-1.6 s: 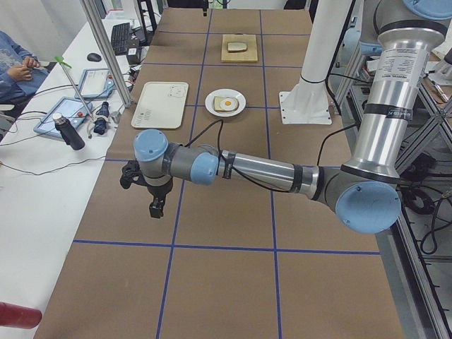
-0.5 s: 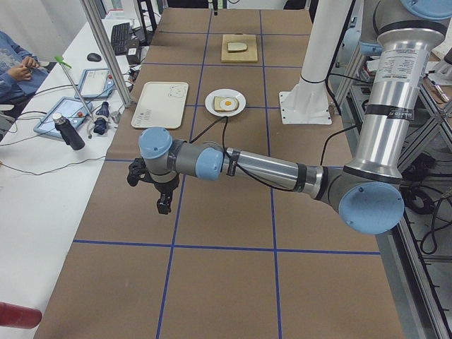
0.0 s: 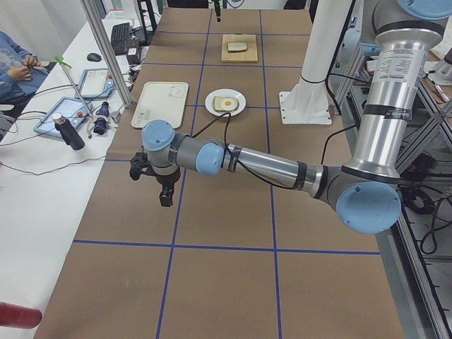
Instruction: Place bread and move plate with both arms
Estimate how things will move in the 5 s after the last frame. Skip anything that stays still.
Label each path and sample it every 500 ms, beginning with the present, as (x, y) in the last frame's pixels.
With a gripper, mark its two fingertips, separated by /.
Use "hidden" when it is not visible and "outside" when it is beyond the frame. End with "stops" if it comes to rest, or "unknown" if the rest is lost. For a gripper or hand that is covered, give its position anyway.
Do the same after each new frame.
robot's left gripper: (170, 204)/(175, 182) (170, 202)/(175, 180) (171, 202)/(176, 180) (171, 203)/(176, 181) (170, 203)/(175, 181) (170, 203)/(175, 180) (170, 202)/(175, 180) (170, 202)/(175, 179) (170, 201)/(175, 179) (169, 199)/(175, 177) (166, 195)/(171, 173)
robot's right gripper: (220, 23)/(219, 17) (224, 31)/(223, 26) (224, 34)/(224, 31) (230, 40)/(230, 37) (232, 43)/(231, 40) (233, 45)/(231, 43) (233, 45)/(232, 44) (233, 46)/(232, 44) (233, 46)/(232, 45) (233, 45)/(233, 45) (230, 41)/(230, 41)

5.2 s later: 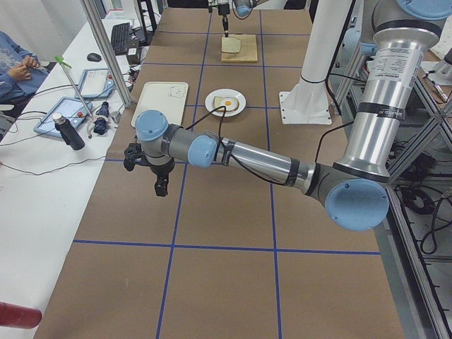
plain bread slice: (231, 45) (209, 45) (214, 65) (222, 84) (230, 98) (228, 99) stops
robot's left gripper: (165, 194)/(169, 171) (161, 190)/(166, 168) (161, 190)/(166, 168) (162, 189)/(166, 167) (162, 188)/(166, 166) (162, 187)/(166, 165) (162, 187)/(166, 165) (167, 181)/(171, 160) (186, 160)/(187, 142) (210, 131)/(208, 114) (218, 124)/(216, 107)
robot's right gripper: (226, 39)/(226, 39) (205, 37)/(205, 37) (206, 54)/(206, 54) (220, 83)/(220, 83) (225, 91)/(225, 91) (223, 93)/(223, 93) (221, 93)/(221, 93) (219, 93)/(219, 92) (210, 79)/(212, 76) (200, 65)/(202, 60) (197, 56)/(199, 51)

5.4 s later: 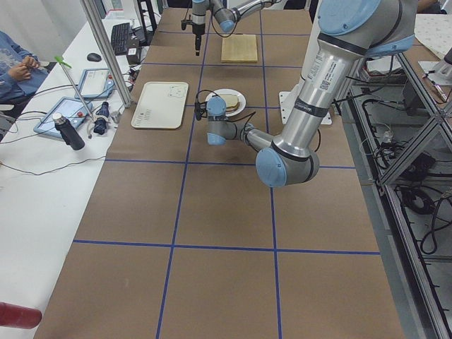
plain bread slice: (226, 101) (226, 101) (226, 101) (226, 101) (226, 101) (226, 101) (226, 98) (221, 90) (207, 89) (188, 91) (168, 93)
white round plate: (225, 102) (225, 102) (225, 102) (225, 102) (225, 102) (225, 102) (226, 100) (221, 93) (207, 92) (188, 95) (169, 97)
toast with fried egg: (226, 104) (226, 104) (226, 104) (226, 104) (226, 104) (226, 104) (226, 102) (221, 94) (207, 93) (188, 96) (168, 98)
robot's left gripper: (217, 119)/(215, 105) (220, 117)/(219, 108) (221, 118)/(221, 109) (225, 118)/(224, 109) (228, 117)/(227, 109) (230, 117)/(230, 110) (230, 113)/(230, 112) (227, 106)/(227, 105) (215, 95)/(215, 94) (196, 103)/(195, 103) (182, 101)/(181, 101)

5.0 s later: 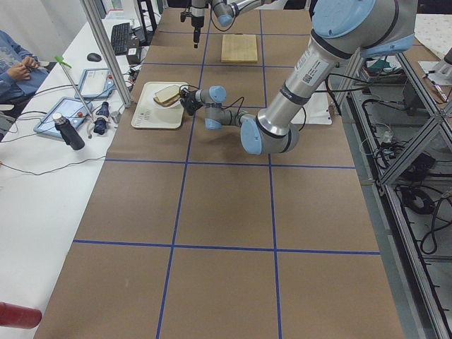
robot's left gripper: (181, 102)/(181, 101) (176, 99)/(175, 97) (188, 97)/(180, 85) (198, 104)/(188, 90) (198, 132)/(190, 114) (173, 169)/(171, 147) (156, 201)/(163, 178) (161, 211)/(170, 189) (175, 212)/(183, 189) stops
robot's right gripper: (196, 49)/(198, 44) (198, 47)/(199, 42) (198, 47)/(200, 41) (198, 45)/(200, 39) (198, 32)/(200, 27) (199, 21)/(199, 15) (199, 11)/(199, 5) (200, 7)/(199, 1) (203, 8)/(202, 1) stops

